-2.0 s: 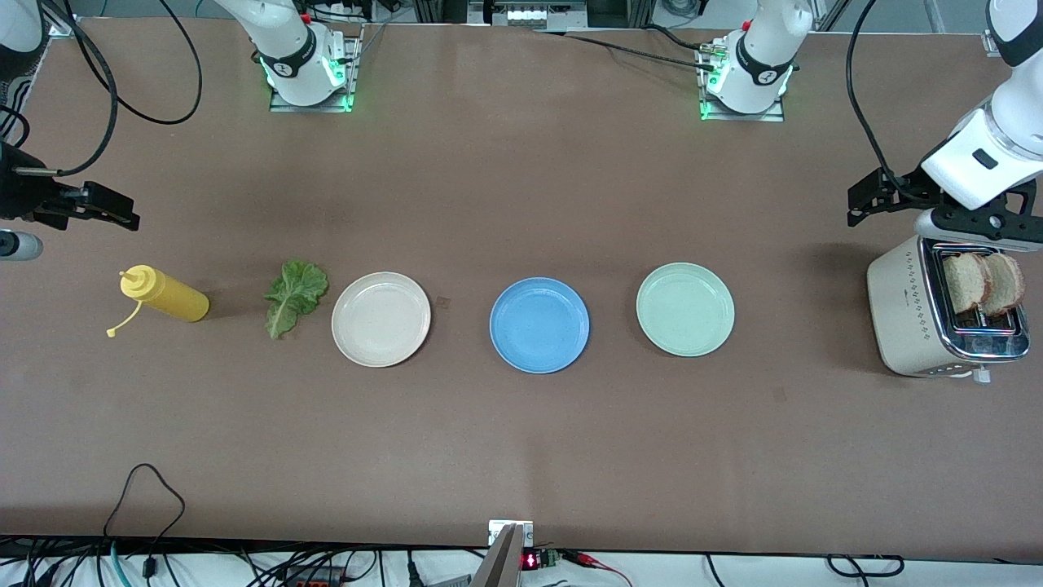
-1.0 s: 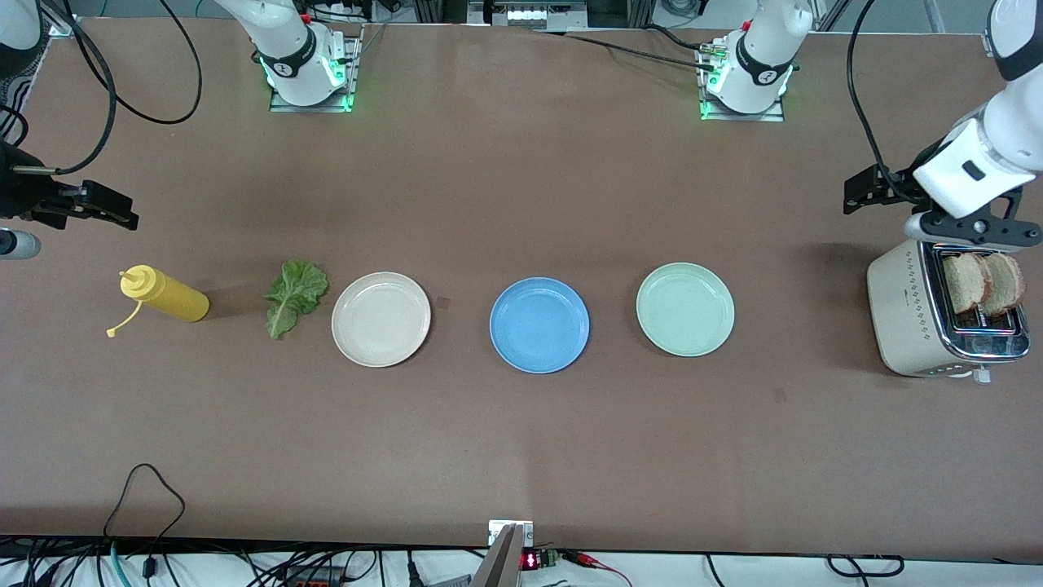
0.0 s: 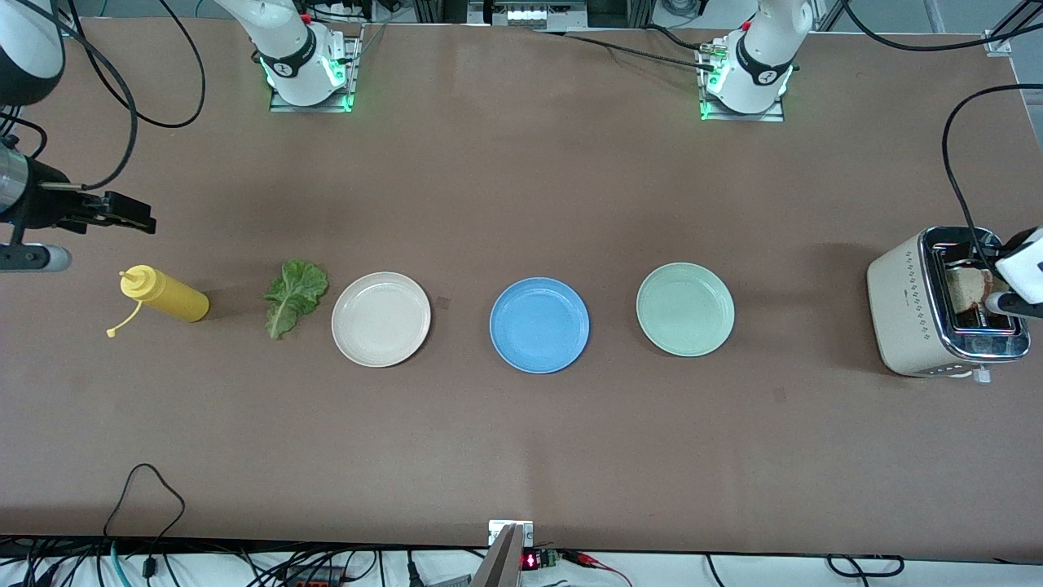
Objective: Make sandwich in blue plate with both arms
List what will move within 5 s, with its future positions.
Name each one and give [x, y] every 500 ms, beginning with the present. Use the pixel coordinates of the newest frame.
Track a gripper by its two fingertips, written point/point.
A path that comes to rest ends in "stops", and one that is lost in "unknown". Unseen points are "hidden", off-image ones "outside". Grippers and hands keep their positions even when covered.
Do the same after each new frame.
bread slice: [966, 284] [966, 284] [961, 282] [956, 286] [915, 285] [829, 269] [717, 286] [605, 303] [555, 315] [545, 324] [544, 329]
green lettuce leaf: [295, 295] [295, 295] [295, 295] [295, 295] [295, 294] [296, 291] [310, 287] [324, 284] [352, 282] [389, 281] [446, 290]
robot's left gripper: [948, 264]/[1009, 274] [954, 274]/[1005, 283] [959, 277]/[978, 280] [963, 286]/[968, 287] [938, 269]/[944, 271] [843, 235]/[847, 237] [708, 235]/[711, 237] [605, 294]/[607, 295] [559, 315]/[561, 316] [548, 317]/[550, 319] [600, 313]/[613, 330]
robot's right gripper: [86, 227]/[150, 227] [115, 227]/[174, 228] [200, 277]/[248, 284] [233, 302]/[276, 309] [249, 311]/[290, 318] [268, 315]/[281, 317] [267, 320]/[269, 320] [268, 307]/[270, 308] [335, 301]/[337, 302] [349, 299]/[350, 301] [409, 302]/[410, 303]

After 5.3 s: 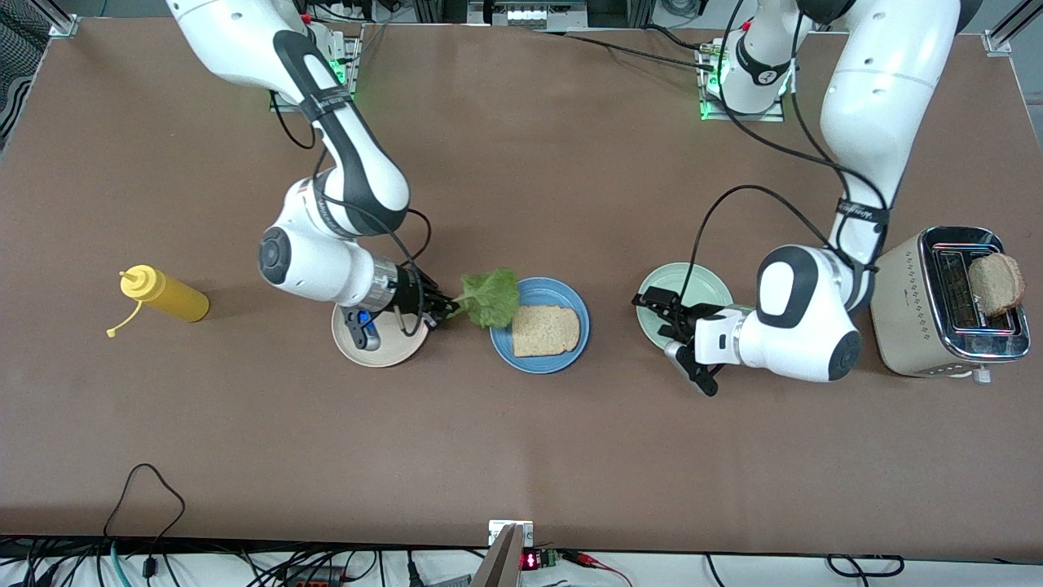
green lettuce leaf: [486, 298] [520, 310] [534, 311] stops
robot's left gripper: [636, 299]/[659, 327] [718, 296]/[757, 330] [818, 286]/[876, 322] [852, 277]/[922, 299] [852, 237]/[917, 250] [847, 220]/[908, 227] stops
robot's right gripper: [454, 307]/[455, 309] [502, 310]/[503, 312] [492, 308]/[503, 335] [400, 300]/[427, 334] [284, 259]/[324, 283] [155, 217]/[206, 220] [60, 210]/[108, 194] [27, 244]/[71, 214] [67, 280]/[99, 242] [113, 308]/[141, 269] [139, 314]/[166, 276]

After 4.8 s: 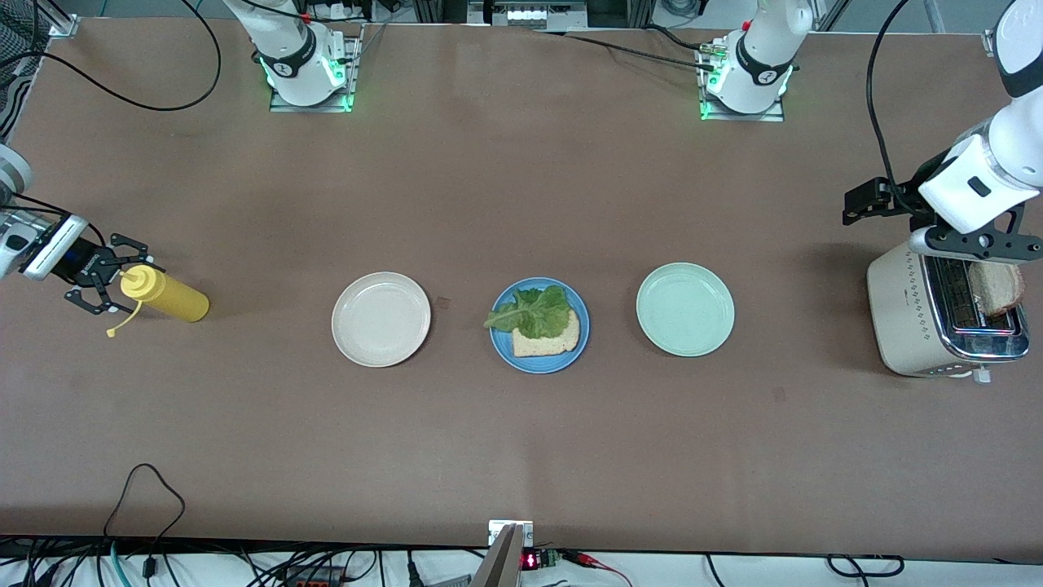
yellow mustard bottle: [166, 293] [166, 293] [167, 294] [176, 306] [171, 320] [243, 321] [340, 317] [415, 294] [459, 286] [457, 300] [394, 307]
robot's right gripper: [137, 312]/[163, 274] [139, 319]/[166, 282] [167, 325]/[191, 287] [193, 333]/[210, 304] [183, 350]/[196, 324] [238, 353]/[245, 330] [319, 340]/[324, 317] [398, 311]/[404, 290] [449, 300]/[453, 280] [454, 311]/[459, 292] [373, 333]/[383, 311]

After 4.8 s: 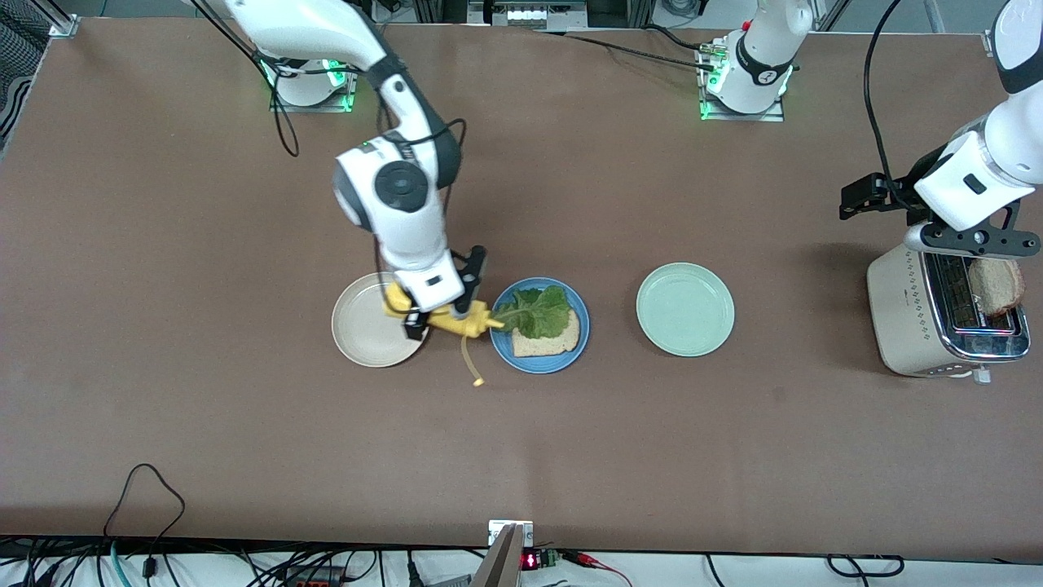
yellow mustard bottle: [442, 311] [343, 303] [242, 285] [176, 263] [169, 261] [170, 265] [177, 267] [184, 269] stops
robot's left gripper: [843, 214]/[904, 220] [842, 214]/[904, 220] [842, 213]/[904, 220] [868, 219]/[928, 221] [869, 220]/[928, 222] [868, 220]/[928, 222] [915, 241]/[975, 235] [955, 269]/[1011, 267] [972, 269]/[1018, 270] [982, 272]/[1018, 275] [984, 285]/[1026, 289]
robot's right gripper: [423, 329]/[430, 309] [318, 326]/[328, 302] [237, 307]/[244, 281] [187, 286]/[191, 261] [198, 281]/[201, 259] [198, 281]/[201, 259] [205, 281]/[208, 260] [210, 286]/[214, 260] [196, 294]/[204, 253] [119, 296]/[132, 252] outside/[12, 205]

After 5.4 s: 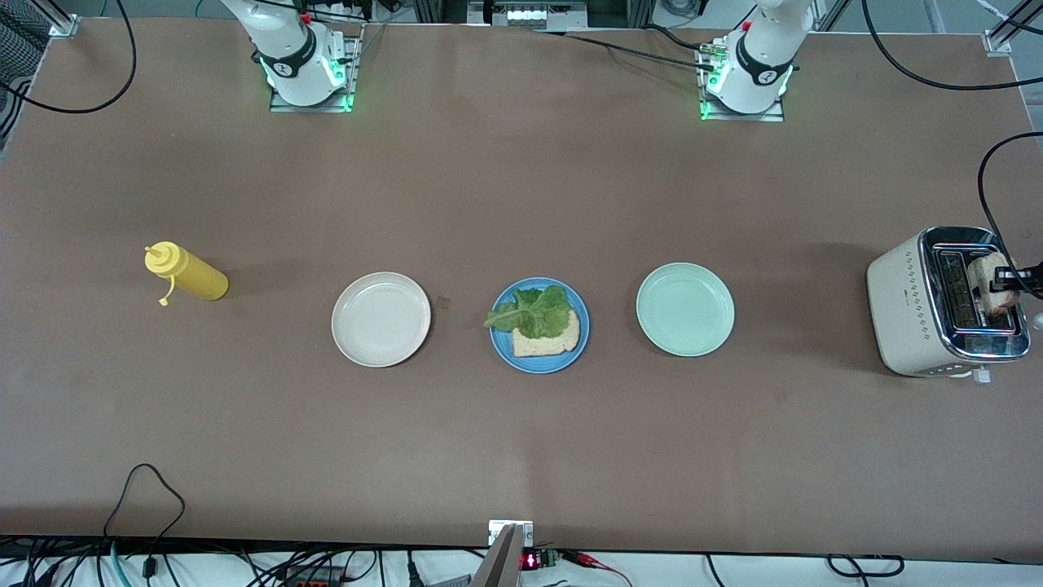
bread slice: [991, 282] [972, 267] [948, 252] [816, 225] [692, 223] [584, 261] [545, 289] [553, 309] [554, 316] stops
robot's left gripper: [992, 288]/[1001, 289] [998, 284]/[1007, 285] [958, 248]/[967, 249] [821, 206]/[827, 208] [690, 229]/[695, 230] [595, 264]/[599, 264] [552, 291]/[555, 291] [565, 312]/[567, 313] [570, 317]/[579, 322] [600, 306]/[623, 326] [682, 288]/[717, 314]
robot's right gripper: outside [59, 186]/[120, 149] [70, 195]/[136, 183] [34, 190]/[101, 183] [34, 189]/[101, 182] [24, 177]/[93, 170] [28, 184]/[97, 177] [45, 206]/[111, 200] [47, 209]/[113, 203] stops

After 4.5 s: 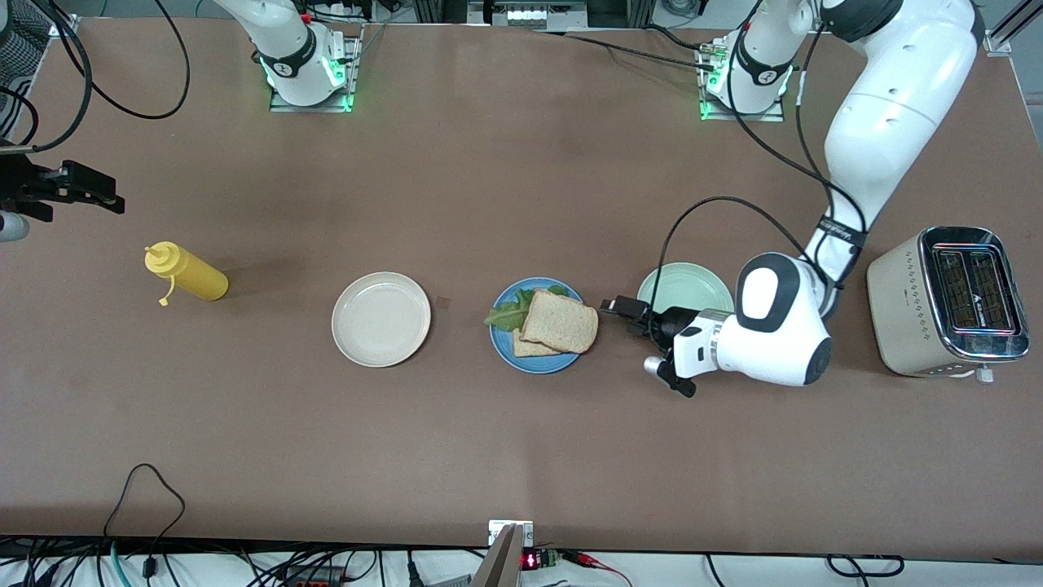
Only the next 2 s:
robot's left gripper: [603, 305]/[627, 325] [690, 286]/[726, 313] [799, 254]/[855, 281] [857, 218]/[926, 230] [841, 212]/[905, 220]

